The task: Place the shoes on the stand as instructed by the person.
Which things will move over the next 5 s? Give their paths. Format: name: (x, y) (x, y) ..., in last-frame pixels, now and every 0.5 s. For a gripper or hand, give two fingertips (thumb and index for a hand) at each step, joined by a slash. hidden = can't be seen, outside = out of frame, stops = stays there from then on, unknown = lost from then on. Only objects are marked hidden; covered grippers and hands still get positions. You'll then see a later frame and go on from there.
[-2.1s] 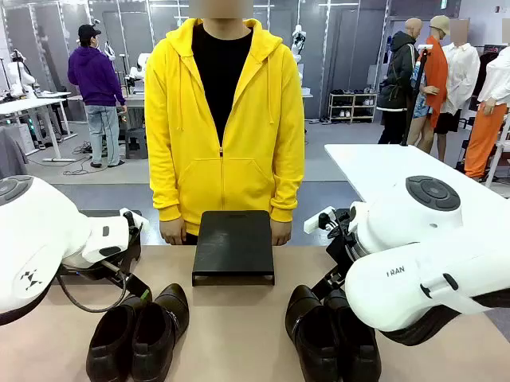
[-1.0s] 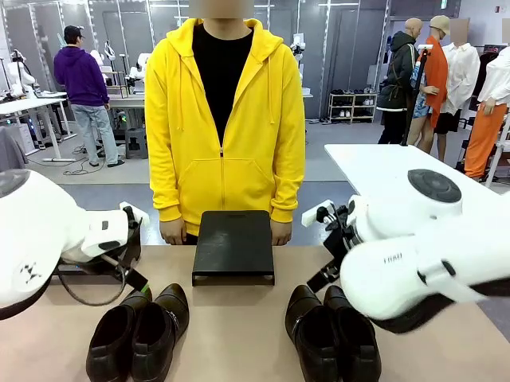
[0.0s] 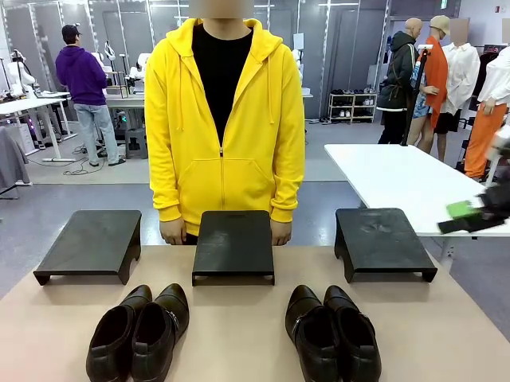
hand on the left: (184, 240)/(179, 246) (185, 240)/(180, 245) (190, 236)/(185, 241) (177, 200)/(172, 203) (124, 103)/(115, 107) (112, 189)/(94, 204) (113, 193)/(92, 211) (119, 191)/(98, 206) (123, 188)/(101, 203) (124, 184)/(103, 201) (125, 182)/(104, 199)
hand on the right: (272, 240)/(277, 246) (272, 240)/(277, 246) (276, 241)/(280, 246) (282, 242)/(286, 248) (273, 242)/(277, 248) (270, 239)/(274, 244) (271, 239)/(275, 244) (273, 241)/(277, 246) (278, 242)/(283, 247) (283, 242)/(287, 248) (285, 243)/(289, 248)
robot's left gripper: outside/(2, 225) outside outside outside outside outside outside outside (12, 208)/(1, 236) (102, 252)/(68, 268) (141, 294)/(98, 301)
robot's right gripper: (436, 229)/(444, 212) outside outside outside stops

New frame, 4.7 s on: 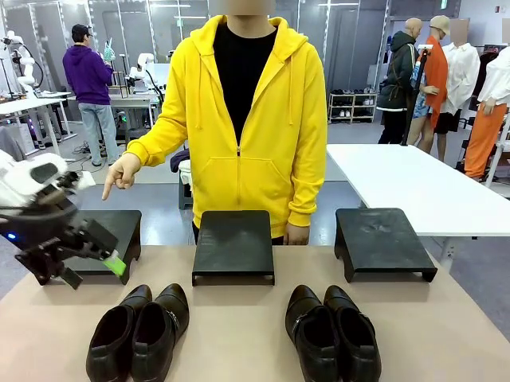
pair of black leather shoes: (137, 334) (137, 334) (137, 334) (137, 334) (136, 334) (135, 331) (122, 313) (97, 280) (87, 278) (73, 247) (71, 225)
hand on the left: (124, 182)/(104, 200) (125, 182)/(104, 198) (125, 181)/(104, 197) (125, 181)/(104, 197) (125, 180)/(104, 197) (126, 180)/(105, 196) (126, 179)/(105, 195) (128, 178)/(106, 194) (129, 178)/(108, 194) (130, 174)/(108, 189) (130, 167)/(108, 183)
robot's left gripper: (120, 271)/(81, 282) (147, 308)/(104, 313) (150, 329)/(107, 330) (140, 344)/(127, 344) (134, 346)/(133, 346) (133, 345)/(130, 345) (119, 319)/(116, 319) (80, 279)/(77, 279) (71, 280)/(68, 280) (66, 261)/(63, 261) (53, 227)/(50, 227)

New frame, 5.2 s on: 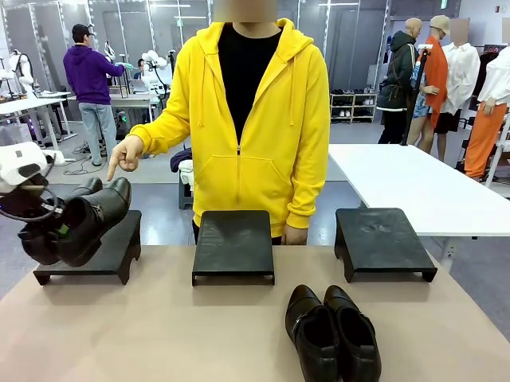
pair of black leather shoes: (75, 223) (82, 225) (86, 230) (89, 233) stops
hand on the left: (129, 164)/(108, 181) (129, 163)/(108, 181) (128, 163)/(107, 181) (130, 165)/(108, 183) (136, 169)/(118, 184) (158, 183)/(151, 188) (184, 208)/(178, 212) (190, 237)/(186, 242) (196, 240)/(191, 246) stops
robot's left gripper: (62, 231)/(60, 230) (75, 231)/(73, 231) (78, 238)/(75, 237) (91, 235)/(63, 233) (89, 228)/(58, 226) (87, 226)/(55, 225) (87, 226)/(55, 226) (87, 226)/(55, 226) (86, 224)/(54, 225) (25, 201)/outside outside

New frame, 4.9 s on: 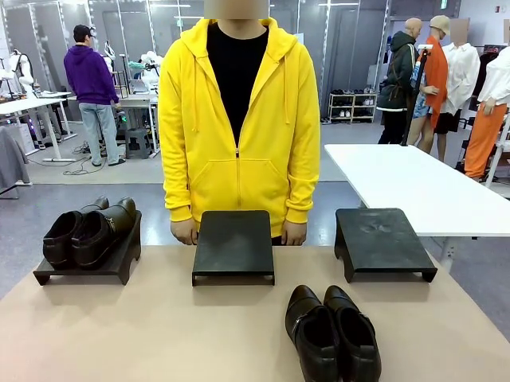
hand on the left: (195, 240)/(191, 245) (196, 239)/(192, 244) (198, 235)/(194, 241) (205, 218)/(202, 228) (212, 201)/(210, 215) (219, 187)/(216, 204) (222, 185)/(218, 203) stops
hand on the right: (283, 241)/(288, 247) (282, 241)/(287, 247) (281, 241)/(286, 246) (277, 239)/(282, 244) (273, 236)/(278, 241) (270, 235)/(275, 240) (273, 235)/(277, 241) (277, 235)/(281, 242) (277, 237)/(281, 244) stops
robot's right gripper: outside outside outside outside outside outside (498, 235)/(506, 212) (388, 232)/(369, 222) (367, 268)/(333, 267) (364, 303)/(324, 302) (361, 322)/(319, 325)

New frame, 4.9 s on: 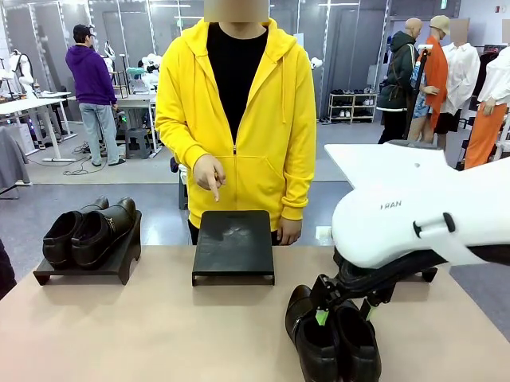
pair of black leather shoes: (333, 336) (333, 336) (333, 336) (333, 336) (333, 336) (337, 315) (344, 281) (300, 228) (254, 213) (241, 219) (231, 226)
hand on the left: (223, 183)/(218, 201) (223, 184)/(218, 202) (224, 184)/(219, 202) (225, 184)/(220, 202) (225, 184)/(219, 202) (224, 184)/(219, 202) (224, 183)/(218, 202) (219, 181)/(213, 201) (213, 168)/(210, 190) (211, 169)/(207, 191) (209, 170)/(206, 192)
robot's right gripper: (362, 319)/(320, 321) (356, 332)/(315, 336) (347, 341)/(318, 344) (338, 346)/(330, 347) (337, 346)/(334, 346) (339, 345)/(335, 346) (348, 282)/(344, 282) (298, 229)/(294, 229) (256, 215)/(253, 215) (238, 220)/(235, 221) (229, 226)/(226, 226)

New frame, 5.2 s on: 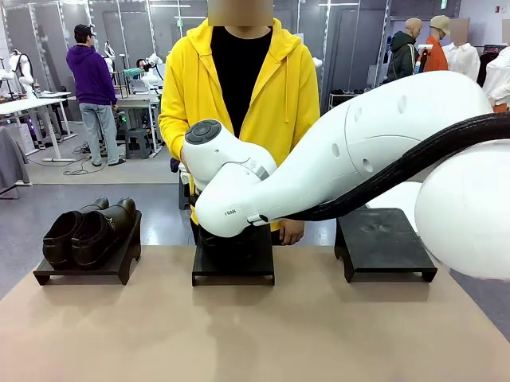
hand on the left: (209, 170)/(206, 192) (209, 170)/(206, 192) (209, 174)/(205, 194) (198, 185)/(194, 194) (200, 217)/(196, 221) (203, 226)/(199, 231) (202, 228)/(198, 234) (194, 232)/(190, 237) (190, 234)/(185, 240) stops
hand on the right: (281, 238)/(285, 244) (282, 238)/(286, 244) (283, 239)/(288, 245) (287, 239)/(291, 245) (293, 238)/(296, 244) (294, 236)/(297, 242) (287, 235)/(291, 241) (277, 235)/(281, 241) (272, 235)/(276, 242) stops
robot's right gripper: (230, 231)/(228, 231) (241, 231)/(220, 233) (243, 229)/(215, 230) (247, 226)/(215, 227) (247, 227)/(215, 228) (247, 227)/(215, 228) (249, 212)/(215, 212) (272, 197)/(237, 185) (346, 216)/(327, 186) (361, 241)/(344, 209) (368, 238)/(351, 206)

